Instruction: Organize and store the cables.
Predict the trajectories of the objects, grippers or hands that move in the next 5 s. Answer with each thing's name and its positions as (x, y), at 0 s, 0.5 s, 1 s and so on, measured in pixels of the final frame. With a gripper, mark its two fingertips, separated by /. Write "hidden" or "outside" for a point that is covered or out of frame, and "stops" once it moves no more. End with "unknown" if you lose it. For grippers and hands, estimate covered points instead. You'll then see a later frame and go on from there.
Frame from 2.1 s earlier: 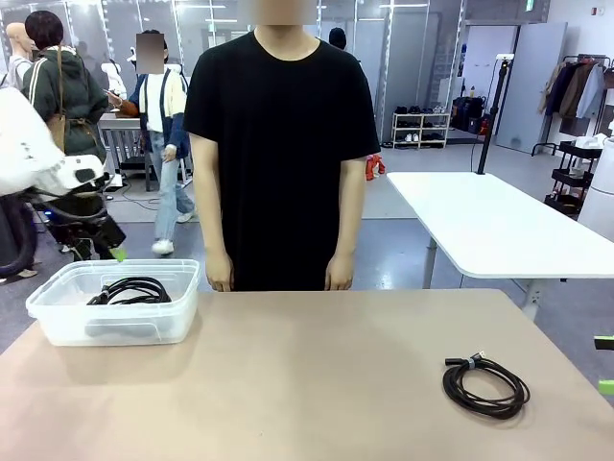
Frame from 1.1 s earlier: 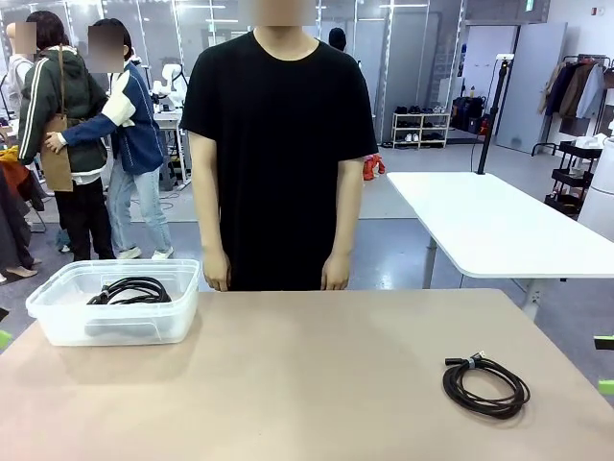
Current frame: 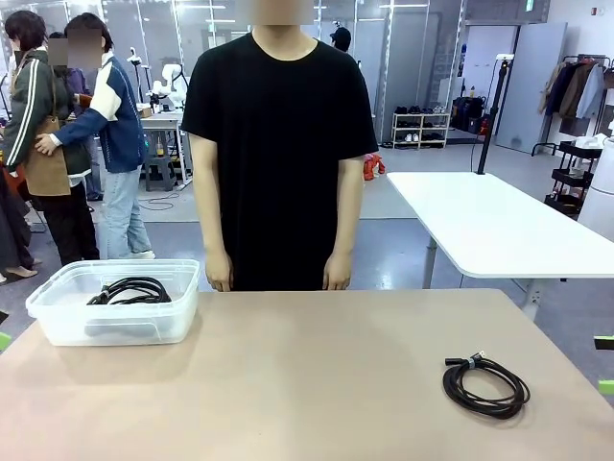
coiled black USB cable: (486, 387) (486, 387) (486, 387) (486, 387) (486, 387) (486, 387) (487, 389) (477, 382) (450, 359) (423, 337) (348, 349)
robot's right gripper: (597, 346)/(602, 386) (568, 317)/(578, 360) (493, 302)/(509, 342) (480, 326)/(498, 360) (467, 350)/(482, 380) (464, 354)/(478, 383) (469, 366)/(473, 374) (469, 365)/(472, 371) (465, 340)/(468, 345) (420, 312)/(421, 317) (336, 320)/(336, 325)

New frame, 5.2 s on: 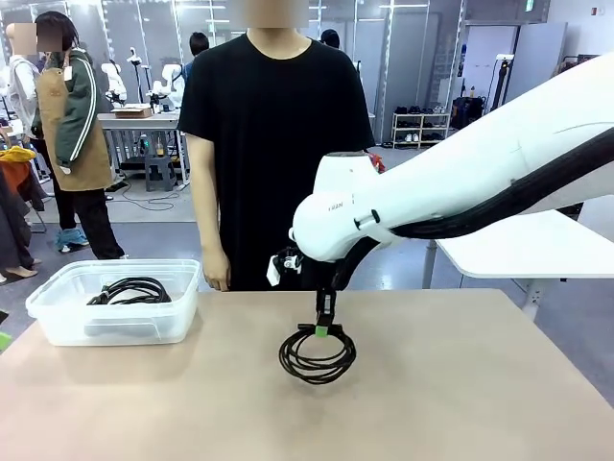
coiled black USB cable: (318, 354) (305, 369) (307, 383) stops
robot's left gripper: (3, 346)/(3, 321) (3, 346)/(3, 321) (3, 346)/(3, 321) (4, 346)/(4, 321) (58, 308)/(56, 284) (167, 286)/(161, 262) (264, 316)/(250, 285) (298, 329)/(293, 296) (295, 335)/(293, 303) (296, 336)/(295, 303) (296, 363)/(297, 332)
robot's right gripper: (322, 329)/(322, 334) (309, 344)/(309, 349) (313, 348)/(312, 365) (319, 333)/(317, 356) (365, 290)/(361, 317) (459, 299)/(454, 329) (552, 300)/(545, 327) outside/(612, 345) (596, 336)/(599, 368) (605, 337)/(607, 369) (603, 337)/(606, 369)

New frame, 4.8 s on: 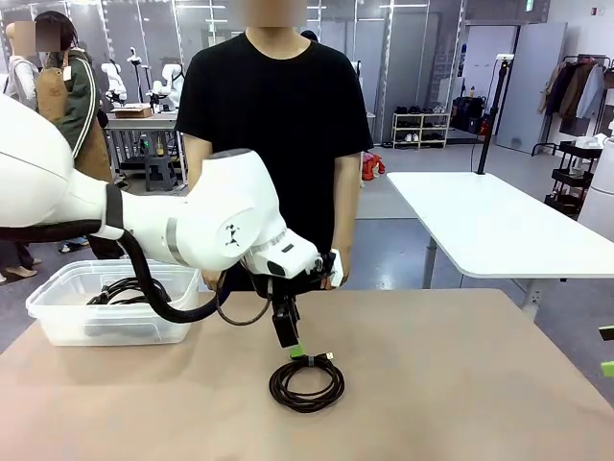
coiled black USB cable: (307, 383) (307, 383) (307, 383) (307, 383) (307, 381) (306, 370) (300, 351) (294, 331) (257, 301) (182, 266) (139, 270)
robot's left gripper: (297, 351)/(296, 318) (303, 369)/(303, 339) (311, 371)/(308, 342) (310, 366)/(309, 363) (312, 367)/(311, 361) (308, 351)/(308, 346) (296, 302)/(296, 297) (296, 302)/(296, 297) (277, 297)/(278, 292) (189, 245)/(192, 241) (137, 244)/(139, 240)

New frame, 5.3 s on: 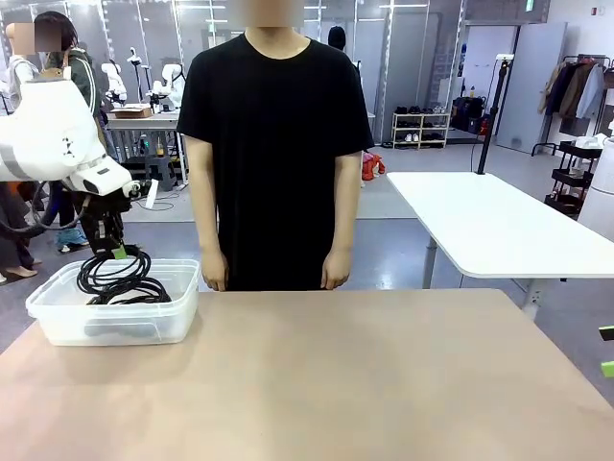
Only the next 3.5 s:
coiled black USB cable: (114, 272) (119, 288) (123, 296) stops
robot's left gripper: (122, 258)/(123, 254) (121, 277)/(121, 273) (124, 282)/(123, 271) (122, 282)/(120, 264) stops

